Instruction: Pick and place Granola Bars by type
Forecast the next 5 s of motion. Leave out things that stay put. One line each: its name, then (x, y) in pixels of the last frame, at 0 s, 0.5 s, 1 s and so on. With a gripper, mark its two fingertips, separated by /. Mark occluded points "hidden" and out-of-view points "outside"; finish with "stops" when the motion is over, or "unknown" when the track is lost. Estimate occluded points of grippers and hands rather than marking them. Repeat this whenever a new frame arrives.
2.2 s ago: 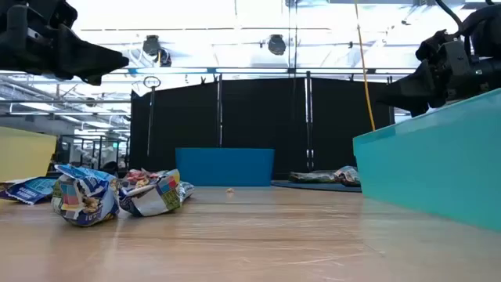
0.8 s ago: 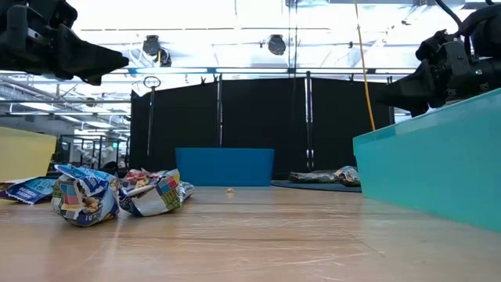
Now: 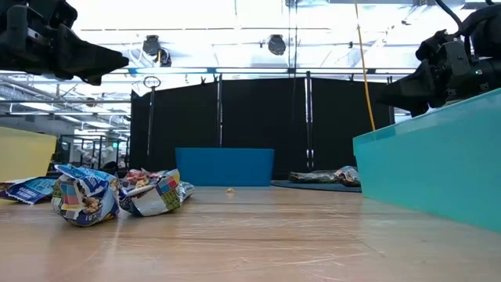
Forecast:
robot's right gripper: (379, 110)/(376, 115) (379, 110)/(376, 115) (379, 110)/(376, 114) (379, 112)/(376, 113) (377, 103)/(375, 109) (374, 101)/(374, 102) (388, 133)/(388, 133) (400, 168)/(400, 167) (401, 168)/(400, 167) (411, 185)/(408, 181) (406, 179)/(406, 178)

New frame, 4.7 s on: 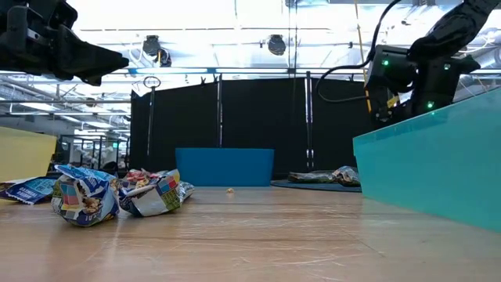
white and blue granola bar: hidden hidden (409, 49) (461, 72) hidden hidden hidden hidden hidden hidden hidden
silver and orange granola bar: (356, 174) (356, 174) (356, 174) (356, 174) (356, 174) (356, 174) (356, 174) (355, 174) (351, 173) (348, 158) (333, 82)
light blue granola bar: (352, 177) (352, 177) (352, 177) (352, 177) (352, 177) (352, 177) (352, 177) (351, 177) (347, 176) (347, 172) (344, 146)
robot's right gripper: (411, 189)/(410, 185) (395, 161)/(395, 161) (402, 45)/(401, 46) (491, 48)/(489, 50) (462, 101)/(439, 118) (360, 35)/(349, 49) (366, 132)/(375, 133) (376, 166)/(387, 166) (375, 176)/(384, 178) (361, 163)/(362, 163) (351, 91)/(351, 91)

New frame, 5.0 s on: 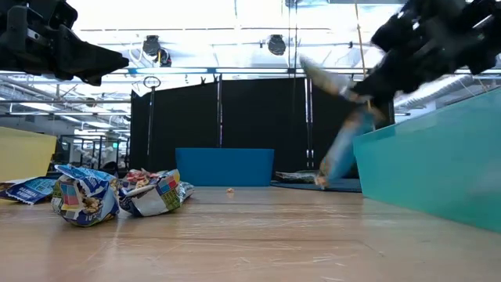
silver and orange granola bar: (333, 82) (395, 64) hidden hidden hidden hidden hidden hidden hidden hidden hidden
light blue granola bar: (344, 146) (446, 69) hidden hidden hidden hidden hidden hidden hidden hidden hidden
green and white granola bar: hidden (351, 176) (351, 176) (351, 176) (351, 176) (351, 176) (351, 177) (350, 169) (357, 131) (385, 84) hidden
robot's right gripper: (351, 91)/(351, 91) (454, 76)/(454, 76) (499, 131)/(499, 131) (487, 94)/(471, 110) (407, 46)/(387, 64) (359, 117)/(356, 123) (361, 174)/(359, 173) (360, 170)/(359, 169) (355, 129)/(355, 129) (386, 72)/(385, 72) (456, 137)/(456, 137)

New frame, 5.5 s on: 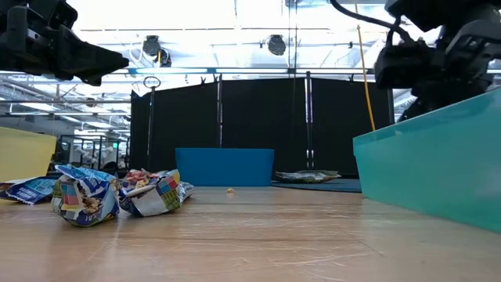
dark green granola bar: (308, 176) (308, 176) (308, 176) (308, 176) (308, 176) (308, 176) (308, 176) (303, 175) (303, 165) (302, 156) (341, 172)
robot's right gripper: (425, 157)/(425, 157) (403, 150)/(400, 152) (397, 122)/(385, 135) (323, 79)/(320, 82) (317, 131)/(321, 131) (316, 165)/(319, 163) (320, 170)/(323, 166) (326, 174)/(328, 173) (324, 173)/(325, 173) (323, 148)/(323, 148) (365, 159)/(365, 159)

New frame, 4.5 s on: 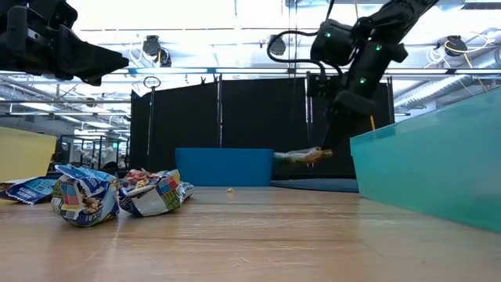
dark green granola bar: (302, 156) (341, 172) (349, 174) (341, 176) (336, 177) stops
robot's right gripper: (323, 148)/(323, 148) (365, 159)/(365, 159) (388, 180)/(388, 180) (360, 159)/(361, 158) (335, 133)/(336, 134) (321, 113)/(318, 117) (349, 62)/(345, 66) (359, 73)/(356, 76) (360, 66)/(356, 69) (359, 68)/(356, 71) (332, 67)/(332, 70)

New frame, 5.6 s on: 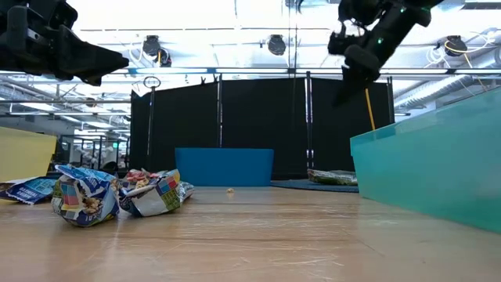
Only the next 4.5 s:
robot's right gripper: (335, 103)/(335, 103) (346, 144)/(346, 144) (343, 162)/(343, 162) (351, 169)/(351, 169) (345, 157)/(346, 156) (349, 168)/(350, 166) (348, 172)/(350, 170) (353, 178)/(354, 176) stops

